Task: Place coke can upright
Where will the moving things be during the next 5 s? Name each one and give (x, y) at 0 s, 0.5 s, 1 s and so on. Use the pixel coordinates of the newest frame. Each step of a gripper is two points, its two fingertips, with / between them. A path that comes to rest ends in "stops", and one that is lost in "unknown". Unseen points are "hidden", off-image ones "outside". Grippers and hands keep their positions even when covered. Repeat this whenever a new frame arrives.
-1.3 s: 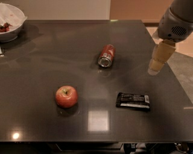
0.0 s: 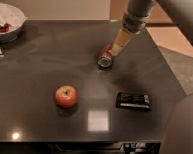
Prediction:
robot gripper: (113, 54)/(138, 33) (108, 51)/(137, 34) (103, 50)/(136, 36) (102, 50)/(136, 37) (100, 49)/(134, 38) (97, 47)/(132, 40) (94, 47)/(131, 44) (93, 49)/(130, 48) (97, 52)/(124, 52) (101, 54)/(117, 54) (100, 50)/(116, 51)

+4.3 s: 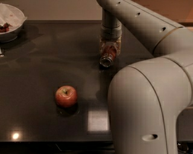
red coke can: (109, 56) (108, 54) (108, 50) (108, 46) (106, 45) (106, 43) (106, 43) (108, 44) (110, 45) (111, 47) (111, 49)
robot gripper: (102, 54)/(118, 54) (100, 52)/(116, 53) (100, 48)/(116, 47) (99, 44)/(114, 41) (98, 42)/(108, 37) (97, 41)/(104, 34) (97, 42)/(105, 33) (100, 43)/(108, 33) (103, 45)/(112, 34) (105, 48)/(114, 36) (106, 49)/(115, 38)

